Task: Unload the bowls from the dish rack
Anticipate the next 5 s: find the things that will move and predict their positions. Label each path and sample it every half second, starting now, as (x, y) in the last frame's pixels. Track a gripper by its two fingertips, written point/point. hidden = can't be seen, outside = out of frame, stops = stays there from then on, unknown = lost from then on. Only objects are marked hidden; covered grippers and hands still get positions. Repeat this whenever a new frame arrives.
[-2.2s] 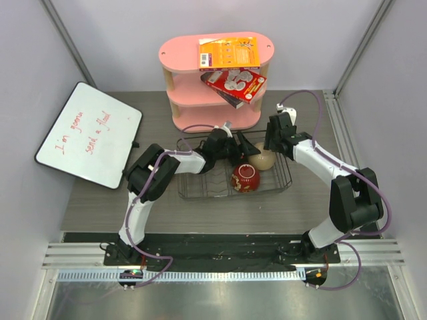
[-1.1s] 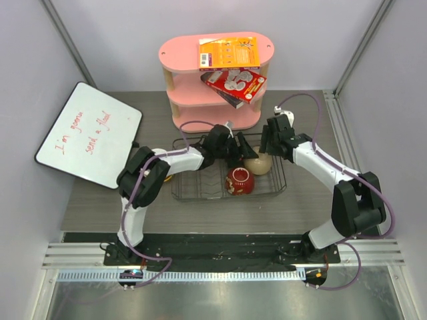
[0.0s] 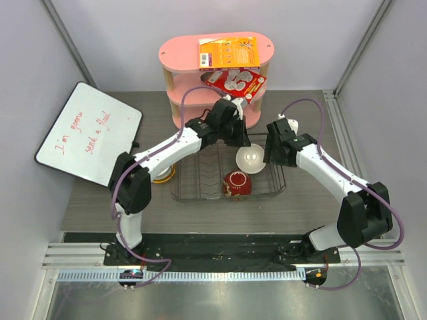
beige bowl with white interior: (252, 159) (253, 155) (254, 156) (249, 150) (214, 134) (156, 158) (155, 158) (157, 159) (157, 160) (157, 158) (157, 156)
robot's left gripper: (250, 144)/(250, 145) (235, 159)/(246, 160) (242, 158)/(242, 158) (243, 150)/(243, 150) (201, 121)/(201, 121) (138, 162)/(139, 162) (140, 156)/(140, 156) (142, 160)/(146, 159) (143, 160)/(144, 160) stops
robot's right gripper: (269, 161)/(286, 163) (268, 164)/(284, 166) (268, 164)/(285, 166) (272, 156)/(289, 160) (270, 157)/(285, 162) (241, 166)/(258, 166) (247, 167)/(264, 167) (250, 166)/(268, 165) stops

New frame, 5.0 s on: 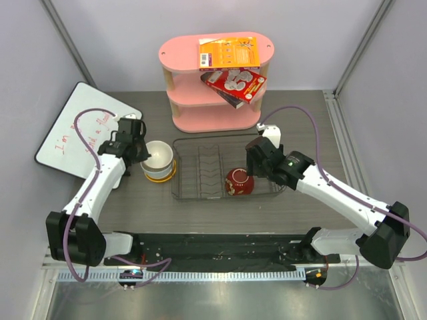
red floral bowl: (240, 181) (240, 181) (240, 181) (240, 181) (240, 181) (240, 181) (239, 179) (238, 179) (239, 179) (249, 180) (250, 180)
robot's left gripper: (144, 157)/(144, 157) (142, 162)/(146, 161) (140, 163)/(150, 159) (180, 147)/(190, 147) (215, 163)/(230, 167) (224, 173)/(239, 177) (224, 172)/(238, 176) (220, 171)/(235, 174) (217, 170)/(232, 173) (216, 172)/(231, 175) (219, 169)/(235, 173)
robot's right gripper: (251, 167)/(269, 167) (251, 167)/(269, 167) (250, 168)/(268, 168) (248, 169)/(267, 171) (245, 172)/(264, 176) (252, 182)/(266, 185) (270, 180)/(271, 181) (246, 168)/(260, 172) (248, 171)/(252, 172) (258, 171)/(263, 173) (256, 161)/(271, 166)

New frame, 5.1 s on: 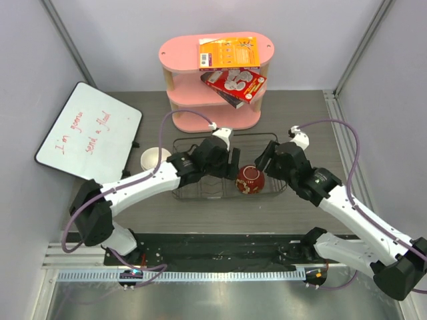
red floral bowl: (250, 180) (250, 180) (250, 180) (252, 181) (252, 181) (251, 182) (251, 182) (254, 183) (256, 183) (263, 184) (262, 182)
robot's left gripper: (220, 166)/(238, 171) (224, 159)/(241, 163) (234, 168)/(249, 172) (240, 171)/(254, 174) (243, 173)/(257, 176) (232, 173)/(249, 176) (231, 173)/(248, 175) (232, 175)/(249, 176) (241, 176)/(257, 177) (249, 180)/(264, 179) (250, 179)/(263, 176)
robot's right gripper: (257, 161)/(272, 166) (261, 172)/(277, 178) (258, 179)/(274, 184) (254, 178)/(269, 183) (254, 178)/(269, 183) (253, 177)/(269, 182) (261, 173)/(276, 180) (264, 174)/(278, 181) (266, 173)/(279, 180) (264, 175)/(277, 182) (262, 172)/(274, 179)

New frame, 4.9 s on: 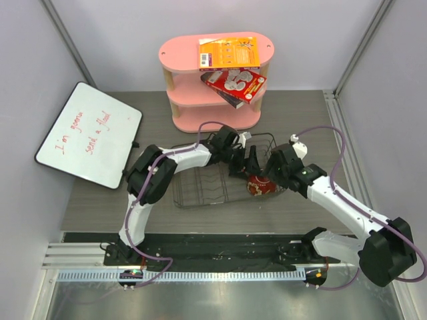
red floral bowl: (262, 183) (263, 181) (264, 183) (258, 174) (236, 167) (213, 154) (193, 158) hidden hidden (154, 149) (154, 150)
robot's left gripper: (250, 180)/(263, 177) (252, 177)/(264, 174) (250, 180)/(263, 178) (249, 164)/(263, 165) (227, 156)/(243, 160) (201, 142)/(218, 148) (181, 145)/(199, 152) (162, 139)/(181, 147) (146, 136)/(162, 145) (149, 140)/(162, 151) (154, 143)/(165, 154)
robot's right gripper: (262, 173)/(274, 180) (264, 171)/(276, 177) (260, 169)/(274, 176) (266, 153)/(281, 162) (267, 161)/(282, 170) (266, 164)/(282, 172) (263, 167)/(279, 175) (261, 167)/(276, 175) (258, 170)/(274, 177) (257, 175)/(272, 182) (256, 175)/(271, 182)

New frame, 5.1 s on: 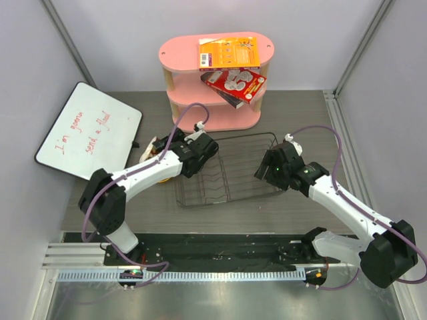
red floral bowl: (154, 151) (154, 153) (154, 155) (155, 156) (155, 157) (155, 157) (155, 158) (155, 159) (155, 159) (154, 160) hidden
robot's left gripper: (155, 144)/(166, 154) (158, 145)/(170, 157) (158, 144)/(174, 158) (143, 144)/(168, 150) (152, 152)/(169, 154) (159, 156)/(166, 157) (160, 159)/(161, 159) (165, 160)/(167, 160) (161, 157)/(169, 159) (161, 143)/(178, 146) (170, 164)/(186, 165)
robot's right gripper: (256, 175)/(271, 182) (256, 175)/(271, 182) (255, 175)/(270, 182) (254, 177)/(269, 184) (254, 177)/(268, 184) (253, 177)/(268, 184) (253, 178)/(267, 184) (252, 178)/(267, 184) (252, 178)/(267, 184) (252, 177)/(267, 184) (261, 163)/(277, 169)

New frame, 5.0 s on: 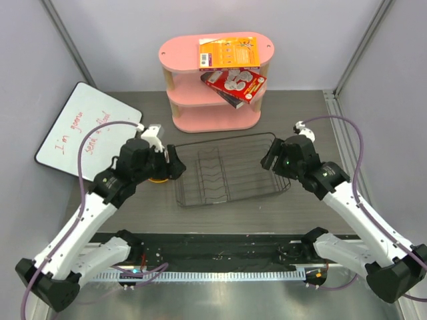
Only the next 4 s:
robot's left gripper: (169, 165)/(185, 166) (173, 182)/(188, 182) (183, 190)/(198, 190) (174, 183)/(191, 183) (171, 191)/(188, 190) (171, 190)/(188, 190) (166, 187)/(184, 187) (155, 178)/(177, 177) (142, 174)/(165, 171)
robot's right gripper: (263, 161)/(280, 167) (277, 164)/(296, 170) (282, 174)/(296, 178) (279, 177)/(291, 180) (277, 184)/(279, 184) (277, 184)/(280, 185) (275, 184)/(292, 188) (280, 153)/(300, 160) (287, 145)/(307, 153)

